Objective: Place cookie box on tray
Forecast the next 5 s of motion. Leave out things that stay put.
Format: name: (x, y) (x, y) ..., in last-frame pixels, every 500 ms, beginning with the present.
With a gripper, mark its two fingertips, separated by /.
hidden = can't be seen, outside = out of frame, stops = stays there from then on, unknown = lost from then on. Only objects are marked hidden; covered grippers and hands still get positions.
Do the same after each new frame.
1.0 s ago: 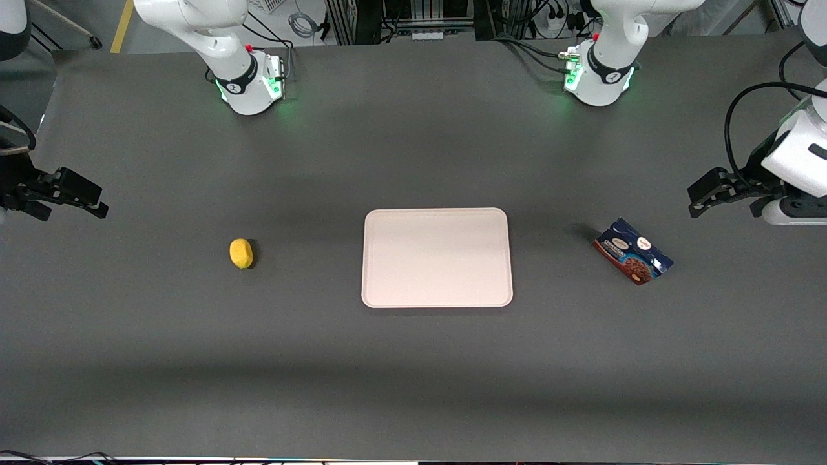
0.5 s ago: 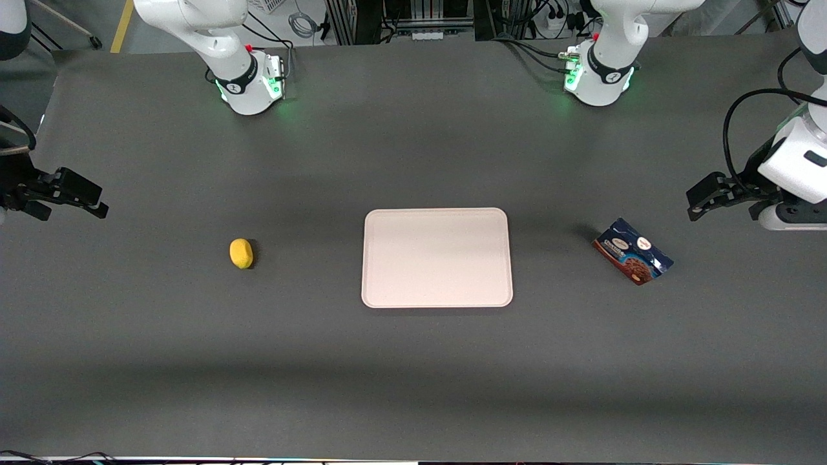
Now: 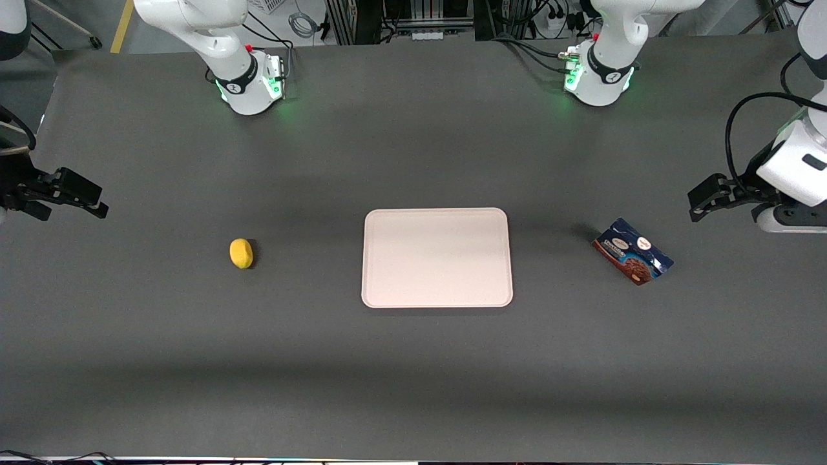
right gripper: (693, 220)/(689, 196) (705, 220)/(701, 195) (706, 221)/(702, 197) (705, 222)/(701, 198) (703, 220)/(699, 196) (695, 216)/(693, 195) (690, 225)/(687, 212) (681, 241)/(675, 234) (656, 250)/(652, 242) (634, 256)/(637, 246) (625, 257)/(635, 244)

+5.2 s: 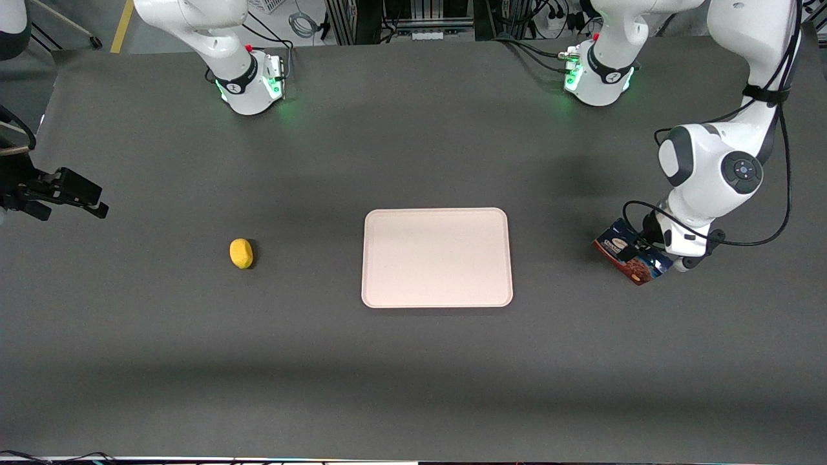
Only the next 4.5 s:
blue cookie box: (633, 252) (633, 252) (629, 256) (642, 258) (698, 226) (639, 218) (526, 212) (479, 241) (479, 255) (483, 260)
right gripper: (622, 257)/(634, 243) (619, 260)/(633, 246) (622, 260)/(632, 249) (636, 258)/(645, 249) (690, 226)/(697, 217) (632, 216)/(641, 208) (517, 214)/(533, 210) (468, 242)/(490, 242) (469, 254)/(488, 254) (474, 259)/(492, 259)

